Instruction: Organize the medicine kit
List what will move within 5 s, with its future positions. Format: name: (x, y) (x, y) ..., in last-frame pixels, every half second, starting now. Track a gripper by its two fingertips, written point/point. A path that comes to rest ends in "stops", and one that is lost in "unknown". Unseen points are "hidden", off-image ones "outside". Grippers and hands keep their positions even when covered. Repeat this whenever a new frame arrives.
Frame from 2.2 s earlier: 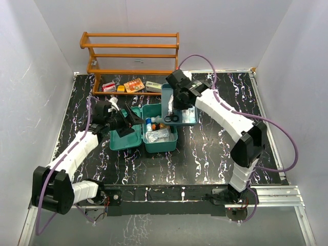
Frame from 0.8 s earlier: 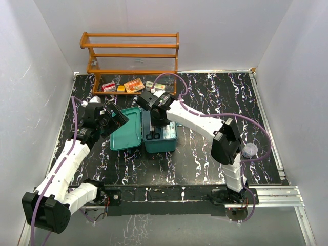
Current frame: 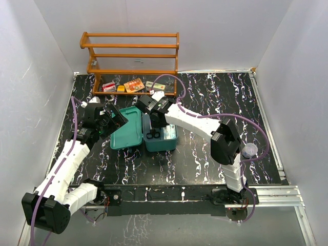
teal medicine box with hinged lid: (145, 127) (145, 127) (145, 127) (145, 127) (145, 126) (145, 124) (146, 122) (156, 121) (161, 123) stops
robot's left gripper: (114, 129)/(127, 120) (111, 127)/(126, 117) (108, 118)/(122, 108) (109, 129)/(118, 118) (117, 127)/(122, 117) (115, 118)/(119, 108) (116, 114)/(119, 102) (136, 105)/(140, 95) (155, 107)/(161, 97) (142, 113)/(154, 105) (141, 123)/(154, 115)
robot's right gripper: (160, 126)/(160, 126) (158, 125)/(161, 124) (159, 110)/(167, 110) (173, 102)/(183, 102) (177, 106)/(187, 107) (181, 106)/(191, 107) (183, 111)/(193, 112) (185, 109)/(195, 110) (196, 103)/(206, 106) (185, 108)/(199, 112) (182, 112)/(195, 117)

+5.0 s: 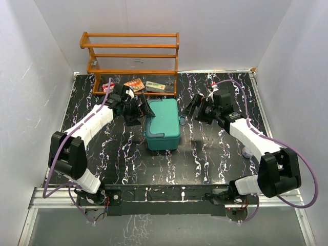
robot's left gripper: (142, 123)/(154, 115) (144, 123)/(156, 116) (144, 123)/(156, 116) (145, 123)/(156, 115) (145, 123)/(156, 115) (145, 122)/(157, 115) (146, 122)/(157, 115) (146, 122)/(157, 115) (139, 111)/(153, 105) (114, 104)/(132, 102) (80, 114)/(102, 112)
robot's right gripper: (182, 112)/(194, 117) (178, 113)/(189, 118) (173, 110)/(181, 118) (173, 113)/(181, 121) (171, 116)/(179, 120) (175, 115)/(179, 117) (172, 115)/(180, 118) (169, 116)/(178, 119) (179, 111)/(191, 115) (203, 103)/(222, 105) (234, 104)/(256, 109)

